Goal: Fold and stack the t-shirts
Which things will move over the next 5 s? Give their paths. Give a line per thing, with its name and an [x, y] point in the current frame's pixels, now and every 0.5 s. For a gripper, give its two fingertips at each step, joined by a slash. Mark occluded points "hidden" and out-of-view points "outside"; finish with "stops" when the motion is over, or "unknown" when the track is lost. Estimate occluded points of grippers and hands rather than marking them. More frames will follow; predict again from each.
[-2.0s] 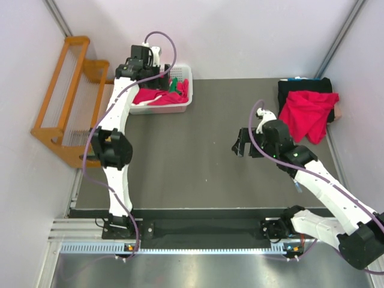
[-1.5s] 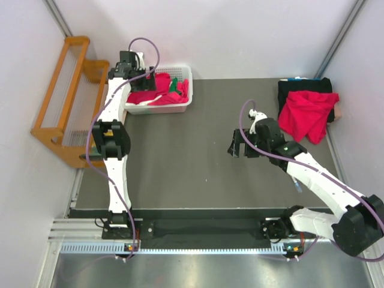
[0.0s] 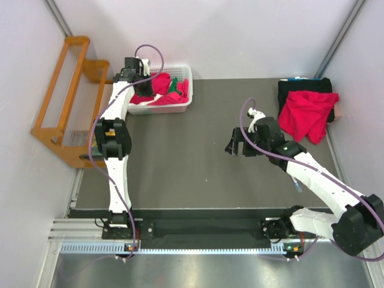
red t-shirt: [151, 87] [154, 86] [166, 84] [187, 125] [206, 131] [225, 136] [249, 140] [214, 143] [163, 145] [149, 156] [142, 163]
robot's left gripper: [154, 96]/[154, 96] [152, 87]/[152, 87] [158, 59]/[158, 59] [189, 93]/[189, 93] [241, 118]/[241, 118] [245, 117]/[245, 117] [272, 116]/[273, 116] [217, 115]/[217, 115] [161, 146]/[176, 159] [145, 125]/[164, 128] [143, 138]/[159, 138]
robot's right gripper: [226, 149]/[243, 148] [226, 149]/[242, 149] [226, 149]/[241, 148] [235, 140]/[249, 141] [254, 128]/[267, 131] [255, 131]/[267, 134] [255, 133]/[267, 135] [251, 135]/[263, 137] [247, 137]/[259, 140] [235, 148]/[246, 150] [234, 148]/[245, 149]

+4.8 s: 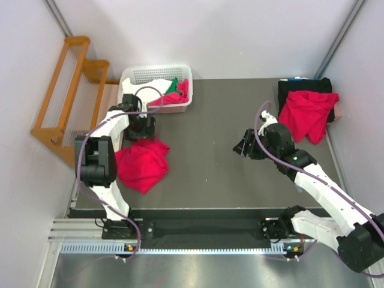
red t-shirt: [142, 163] [142, 163] [142, 163] [147, 156] [204, 135] [214, 149] stops
robot's left gripper: [138, 141]/[155, 140] [148, 135]/[158, 135] [147, 138]/[157, 139] [153, 130]/[153, 130] [224, 127]/[224, 127] [225, 142]/[238, 154] [162, 130]/[179, 133] [171, 119]/[187, 122] [178, 128]/[194, 130] [179, 128]/[195, 131] [177, 125]/[193, 128]
robot's right gripper: [234, 148]/[245, 149] [234, 148]/[245, 149] [236, 146]/[246, 146] [237, 145]/[247, 146] [241, 141]/[250, 142] [245, 138]/[255, 140] [245, 142]/[255, 144] [247, 143]/[257, 145] [238, 146]/[246, 148] [241, 137]/[248, 139] [239, 136]/[242, 137]

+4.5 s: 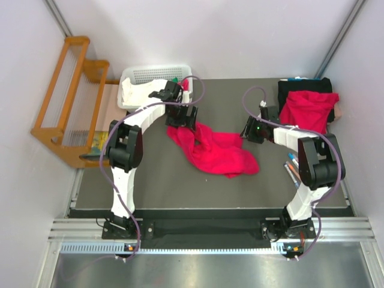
red t-shirt: [214, 149] [214, 149] [214, 149] [209, 145] [203, 140] [198, 136] [194, 145] [195, 155] [205, 169] [207, 172] [207, 172]
robot's left gripper: [179, 128]/[195, 131] [177, 125]/[193, 128] [178, 120]/[194, 124] [191, 124]/[198, 126] [180, 116]/[180, 116] [148, 98]/[163, 103] [151, 119]/[167, 125] [160, 112]/[176, 114] [167, 109]/[183, 111] [167, 130]/[182, 132] [168, 138]/[182, 142]
robot's right gripper: [241, 136]/[248, 139] [239, 135]/[243, 137] [239, 137]/[240, 137] [238, 137]/[238, 138] [239, 136]/[239, 136] [250, 110]/[250, 110] [255, 123]/[255, 123] [245, 195]/[245, 195] [242, 188]/[247, 188] [225, 159]/[230, 159] [226, 149]/[233, 149]

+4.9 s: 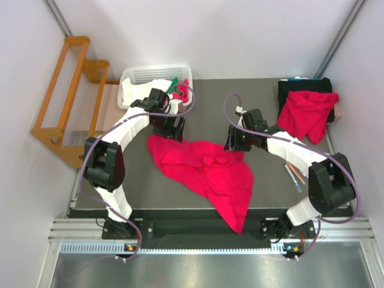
red t-shirt: [207, 172] [207, 172] [207, 172] [211, 171] [224, 169] [227, 167] [227, 167] [227, 167] [227, 168] [227, 168] [209, 137]
robot's left gripper: [167, 138]/[182, 142] [168, 141]/[182, 145] [174, 141]/[175, 142] [169, 116]/[169, 116] [163, 109]/[163, 109] [173, 117]/[183, 121] [190, 134]/[204, 140] [200, 116]/[214, 123] [206, 117]/[218, 122] [211, 122]/[211, 122] [141, 70]/[141, 70]
robot's right gripper: [225, 149]/[232, 149] [230, 154]/[235, 154] [227, 157]/[228, 157] [232, 136]/[232, 136] [245, 115]/[245, 115] [245, 109]/[245, 109] [247, 115]/[248, 115] [250, 114]/[251, 115] [248, 120]/[248, 120] [247, 120]/[247, 120] [253, 115]/[254, 115]

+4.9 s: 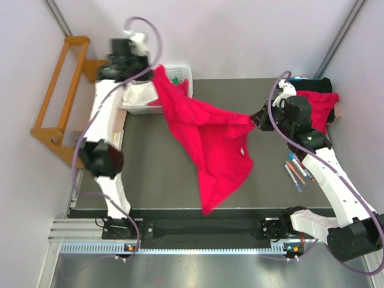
red t-shirt: [209, 139] [209, 129] [218, 139] [230, 170] [221, 169] [214, 169] [212, 169] [212, 169] [212, 169] [212, 169] [215, 164]
robot's left gripper: [155, 75]/[155, 75] [132, 72]/[132, 72] [122, 85]/[122, 85] [152, 151]/[152, 151] [154, 139]/[154, 139] [153, 130]/[157, 132] [152, 124]/[168, 132] [188, 145]/[202, 154] [182, 151]/[194, 157] [186, 154]/[186, 154] [157, 133]/[157, 133]
robot's right gripper: [252, 116]/[252, 116] [265, 100]/[265, 100] [318, 106]/[318, 106] [273, 101]/[273, 101] [255, 114]/[256, 114] [243, 120]/[243, 120] [241, 119]/[241, 119] [241, 120]/[241, 120] [241, 119]/[241, 119] [241, 119]/[241, 119] [249, 113]/[249, 113]

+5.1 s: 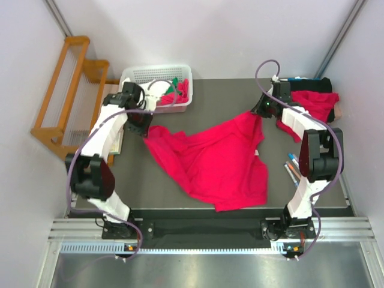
red t-shirt: [217, 162] [211, 164] [211, 164] [211, 164] [211, 164] [209, 163] [197, 152] [198, 148] [218, 144] [217, 160] [213, 178]
robot's left gripper: [147, 138]/[147, 138] [126, 176]/[129, 181] [152, 117]/[167, 127] [176, 124]/[189, 133] [177, 128]/[185, 134] [177, 129]/[177, 129] [130, 100]/[130, 100] [123, 98]/[123, 98] [100, 97]/[100, 97] [86, 122]/[86, 122] [97, 122]/[97, 122]
robot's right gripper: [251, 112]/[251, 112] [250, 113]/[250, 113] [249, 113]/[249, 113] [244, 118]/[244, 118] [242, 115]/[242, 115] [242, 115]/[242, 115] [250, 109]/[250, 109] [254, 104]/[254, 104] [288, 111]/[288, 111] [353, 141]/[354, 141] [323, 130]/[323, 130]

